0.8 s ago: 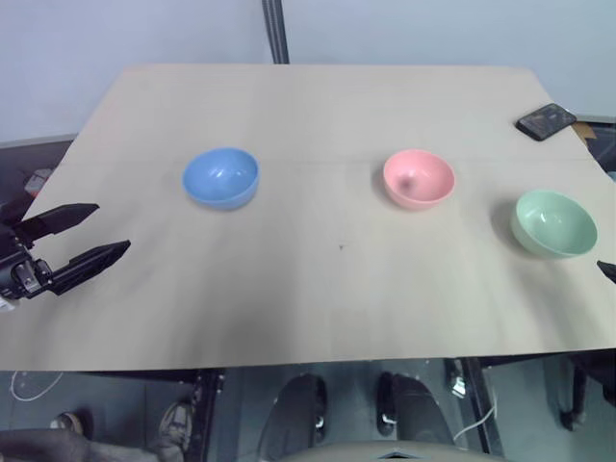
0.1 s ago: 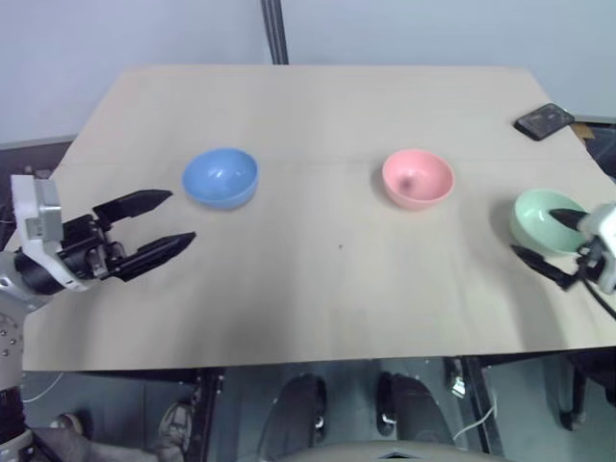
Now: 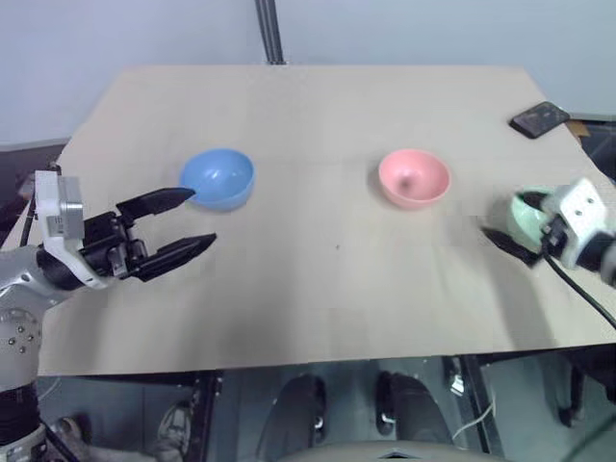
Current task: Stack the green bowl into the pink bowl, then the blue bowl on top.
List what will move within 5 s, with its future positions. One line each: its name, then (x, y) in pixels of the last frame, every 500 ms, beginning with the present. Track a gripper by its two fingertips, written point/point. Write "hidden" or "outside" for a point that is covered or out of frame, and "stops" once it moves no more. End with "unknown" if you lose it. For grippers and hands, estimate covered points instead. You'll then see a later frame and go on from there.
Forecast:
pink bowl: (417, 179) (415, 180) (408, 196) (399, 241) (403, 239) (403, 239) (407, 240) stops
green bowl: (552, 223) (552, 223) (552, 223) (552, 223) (552, 223) (551, 217) (451, 225) (410, 232) stops
blue bowl: (219, 178) (219, 178) (219, 178) (219, 178) (219, 178) (219, 178) (219, 178) (219, 178) (219, 178) (223, 180) (235, 177)
left gripper: (195, 192)/(217, 235) (210, 204)/(232, 247) (222, 213)/(244, 256) (241, 215)/(261, 261) (282, 203)/(295, 251) (281, 203)/(294, 250) (276, 200)/(292, 244) (242, 193)/(271, 212) (216, 189)/(254, 203) (224, 183)/(260, 206) (247, 174)/(280, 201)
right gripper: (480, 228)/(517, 195) (435, 221)/(456, 200) (397, 234)/(405, 221) (398, 286)/(399, 244) (510, 217)/(544, 193) (509, 223)/(526, 216) (420, 247)/(429, 228) (382, 243)/(395, 203) (384, 221)/(407, 173) (397, 213)/(422, 169) (418, 213)/(447, 174)

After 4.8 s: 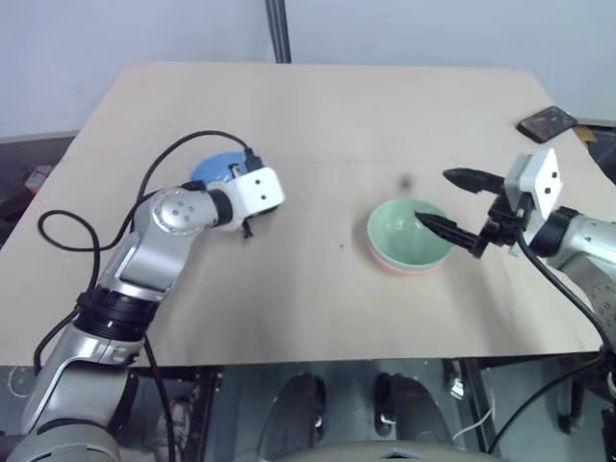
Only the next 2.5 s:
blue bowl: (228, 181) (246, 170) (265, 160) (321, 141) (366, 181) (410, 221)
left gripper: (242, 175)/(276, 203) (255, 172)/(286, 197) (268, 169)/(296, 191) (320, 161)/(341, 182) (359, 197)/(364, 218) (398, 234)/(388, 254)
right gripper: (414, 213)/(443, 173) (423, 214)/(454, 176) (432, 216)/(465, 178) (453, 220)/(492, 188) (488, 257)/(532, 220) (523, 294)/(572, 252)

